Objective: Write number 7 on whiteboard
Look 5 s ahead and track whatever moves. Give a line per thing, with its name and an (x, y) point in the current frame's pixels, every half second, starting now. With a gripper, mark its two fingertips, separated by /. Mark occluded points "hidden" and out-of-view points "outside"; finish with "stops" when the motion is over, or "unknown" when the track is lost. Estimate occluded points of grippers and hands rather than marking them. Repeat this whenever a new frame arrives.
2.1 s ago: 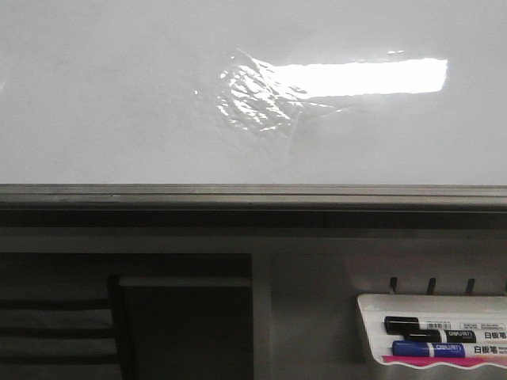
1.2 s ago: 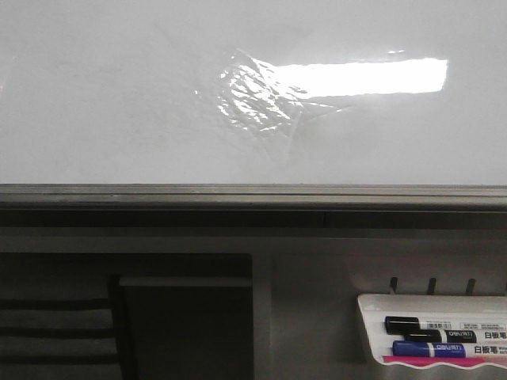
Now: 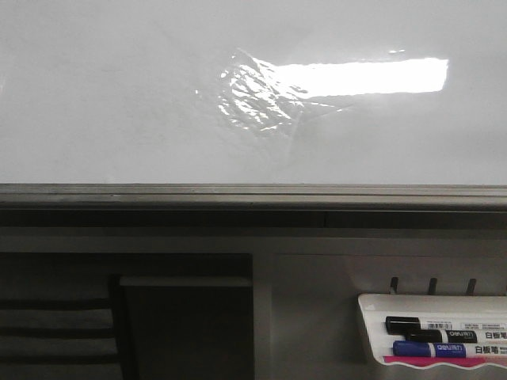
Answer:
black marker with taped red magnet: hidden hidden hidden hidden hidden hidden hidden hidden (3, 36) (77, 53) (135, 67)

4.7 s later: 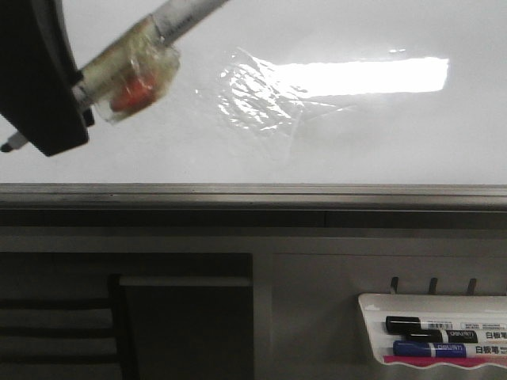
black marker with taped red magnet: (127, 63) (141, 70) (156, 76) (181, 70) (215, 55) (248, 41) (357, 49) (361, 34) (321, 42) (348, 50) (357, 91)
left gripper: (68, 147)/(79, 123) (84, 150)/(95, 125) (100, 153)/(111, 127) (89, 131)/(100, 102) (60, 92)/(72, 59) (31, 54)/(44, 15) outside outside outside outside outside
right gripper: outside outside (177, 81)/(184, 62) (198, 70)/(204, 52) (233, 53)/(239, 36) (268, 35)/(274, 21) (376, 40)/(385, 32) (378, 25)/(390, 22) (331, 34)/(345, 32) (358, 40)/(372, 37) (368, 82)/(382, 77)

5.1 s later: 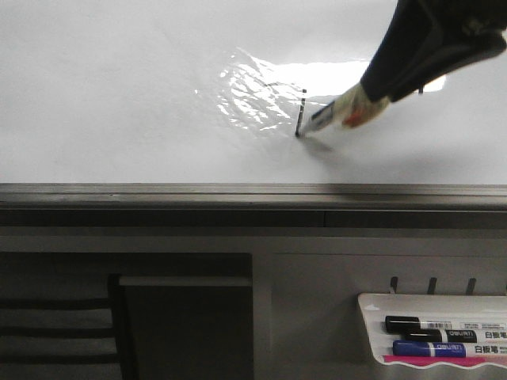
black marker with taped red magnet: (356, 102) (339, 53) (338, 76) (338, 74) (335, 70) (334, 68) (176, 62) (44, 57) (13, 53) (0, 52) (0, 52)
left gripper: outside outside (171, 99)/(147, 75) (280, 155)/(158, 151) (286, 152)/(184, 159) (287, 151)/(182, 163) (147, 131)/(98, 118) (43, 116)/(35, 83) outside outside outside
right gripper: (368, 93)/(381, 87) (354, 44)/(368, 38) (370, 73)/(368, 41) (370, 72)/(367, 40) (367, 68)/(364, 33) (367, 72)/(363, 24) outside outside outside outside outside

